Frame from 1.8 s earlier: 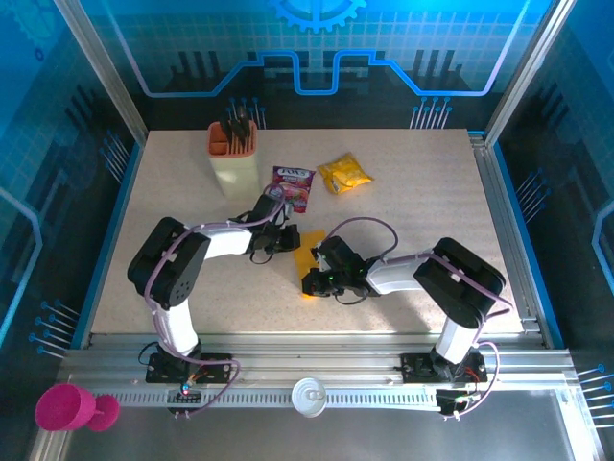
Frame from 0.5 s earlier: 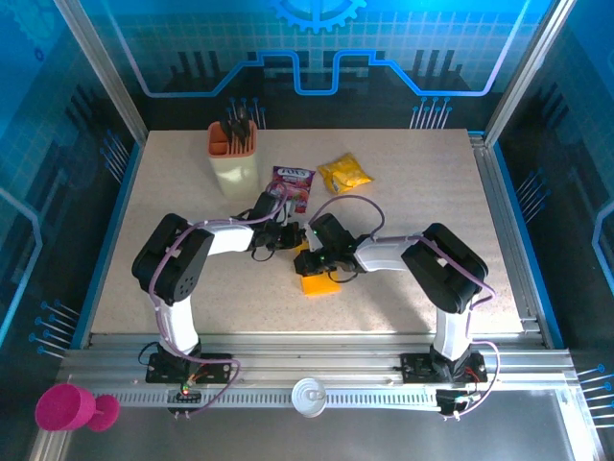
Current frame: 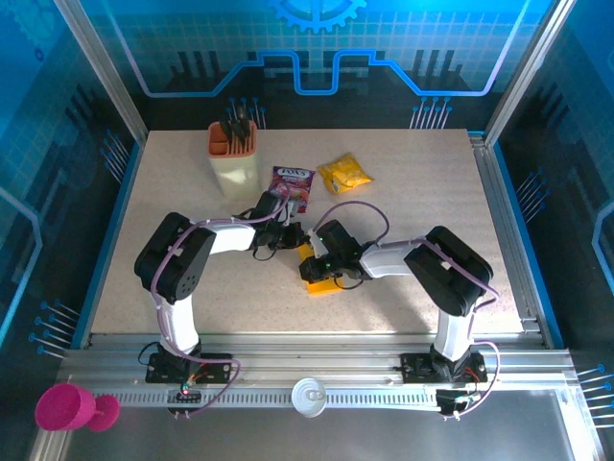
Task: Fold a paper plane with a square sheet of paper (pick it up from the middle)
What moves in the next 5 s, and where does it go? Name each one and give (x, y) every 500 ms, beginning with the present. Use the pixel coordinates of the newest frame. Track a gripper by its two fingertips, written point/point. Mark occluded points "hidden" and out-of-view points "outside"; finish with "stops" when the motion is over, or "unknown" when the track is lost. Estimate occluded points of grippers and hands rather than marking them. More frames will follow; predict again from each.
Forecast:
robot's left gripper: (301, 240)/(301, 240) (302, 240)/(302, 240) (305, 241)/(305, 241) (307, 242)/(307, 242) (308, 242)/(308, 242) (312, 247)/(312, 247) (318, 260)/(318, 260) (317, 264)/(317, 264) (315, 256)/(315, 256) (312, 243)/(312, 243) (305, 225)/(305, 225)
robot's right gripper: (301, 274)/(302, 274) (306, 286)/(307, 285) (322, 302)/(322, 301) (315, 277)/(315, 277) (316, 287)/(316, 287) stops

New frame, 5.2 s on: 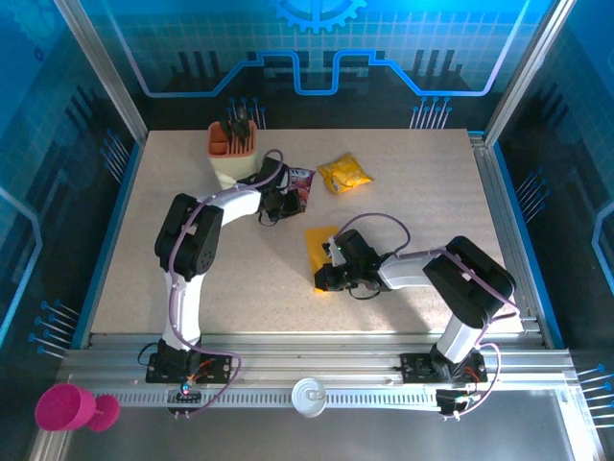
robot's left gripper: (298, 211)/(298, 211) (306, 217)/(306, 217) (314, 244)/(315, 244) (317, 242)/(318, 242) stops
robot's right gripper: (316, 284)/(317, 284) (313, 262)/(324, 261) (358, 258)/(379, 261) (355, 274)/(370, 278) (349, 276)/(360, 280) (346, 279)/(355, 282) (338, 281)/(347, 283) (341, 274)/(354, 277) (341, 279)/(354, 281) (345, 277)/(359, 280) (346, 278)/(357, 280)

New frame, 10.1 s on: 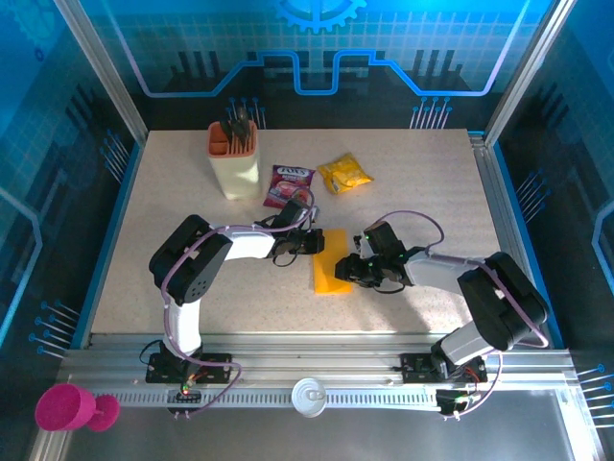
robot's left gripper: (322, 245)/(322, 245) (322, 245)/(322, 245) (318, 246)/(323, 246) (319, 274)/(334, 280) (330, 280)/(348, 293) (342, 281)/(345, 284) (340, 277)/(340, 278) (338, 285)/(338, 285) (338, 285)/(338, 285) (334, 279)/(334, 279) (325, 276)/(325, 276)
robot's right gripper: (336, 275)/(345, 278) (335, 262)/(343, 266) (339, 262)/(341, 263) (338, 260)/(340, 261) (338, 260)/(340, 261) (337, 261)/(339, 262) (334, 256)/(342, 261) (345, 242)/(351, 245) (332, 256)/(332, 256) stops

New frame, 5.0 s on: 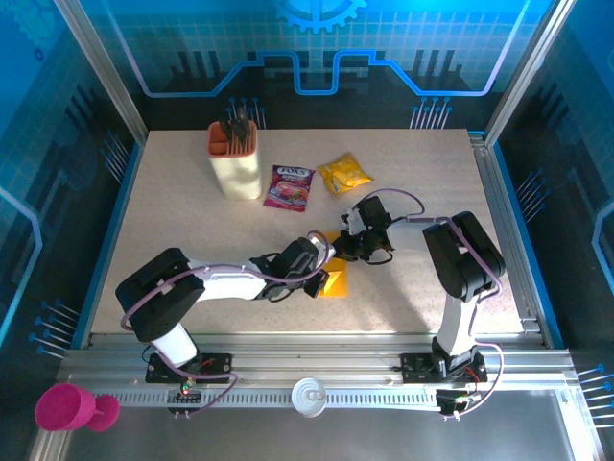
robot's left gripper: (325, 276)/(325, 276) (318, 269)/(318, 269) (316, 266)/(316, 267) (314, 267)/(314, 267) (314, 267)/(314, 267) (314, 267)/(314, 267) (314, 267)/(314, 267) (314, 267)/(314, 267) (310, 264)/(313, 265) (322, 272)/(322, 272) (323, 284)/(323, 284)
robot's right gripper: (331, 256)/(331, 256) (331, 256)/(331, 256) (330, 256)/(331, 256) (330, 256)/(330, 256) (332, 249)/(332, 249) (328, 261)/(328, 261) (323, 269)/(324, 269) stops

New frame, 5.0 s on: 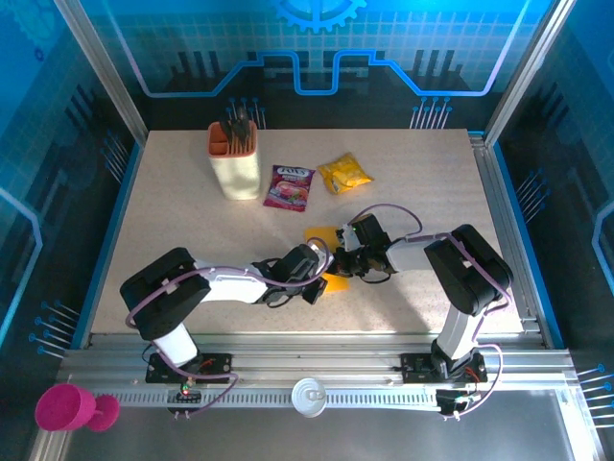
robot's left gripper: (323, 284)/(323, 284) (323, 285)/(323, 285) (322, 285)/(322, 285) (322, 285)/(322, 285) (320, 286)/(321, 286) (303, 299)/(303, 299) (317, 262)/(317, 262) stops
robot's right gripper: (325, 271)/(326, 271) (330, 268)/(331, 268) (346, 257)/(347, 258) (327, 267)/(327, 267) (328, 269)/(329, 269) (331, 266)/(331, 266) (330, 265)/(330, 265) (329, 265)/(330, 265) (339, 254)/(347, 257) (342, 269)/(350, 272) (337, 266)/(344, 268)

